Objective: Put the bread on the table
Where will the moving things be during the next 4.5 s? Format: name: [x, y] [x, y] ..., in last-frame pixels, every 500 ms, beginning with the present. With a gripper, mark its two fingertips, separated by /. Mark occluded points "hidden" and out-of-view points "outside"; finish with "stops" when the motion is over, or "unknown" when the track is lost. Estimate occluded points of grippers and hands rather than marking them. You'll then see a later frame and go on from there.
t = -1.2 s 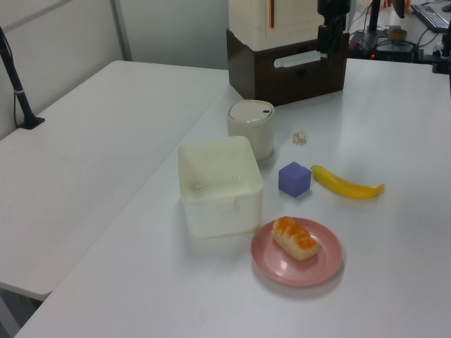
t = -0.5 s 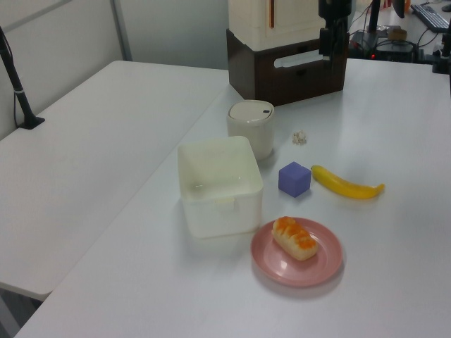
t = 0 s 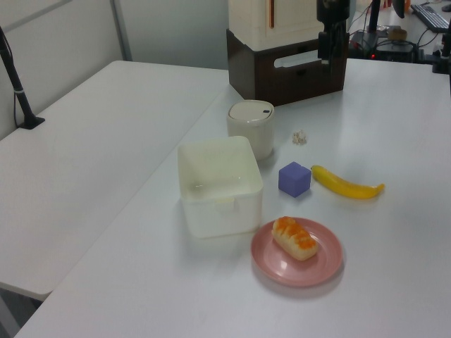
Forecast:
bread roll with orange topping: [295, 239] [295, 239] [295, 239] [295, 239] [293, 239] [290, 238] [298, 205] [314, 151] [325, 135] [336, 150]
pink plate: [297, 251] [297, 251] [297, 251] [297, 251] [298, 252] [304, 248] [307, 246] stops
gripper: [337, 58]/[327, 72] [327, 86]/[316, 99] [316, 144]/[300, 161] [311, 201]/[294, 223] [306, 222]/[290, 246] [303, 232]/[290, 251] [294, 215]/[291, 219] [321, 151]/[320, 153] [333, 136]/[331, 139] [325, 113]/[314, 128]

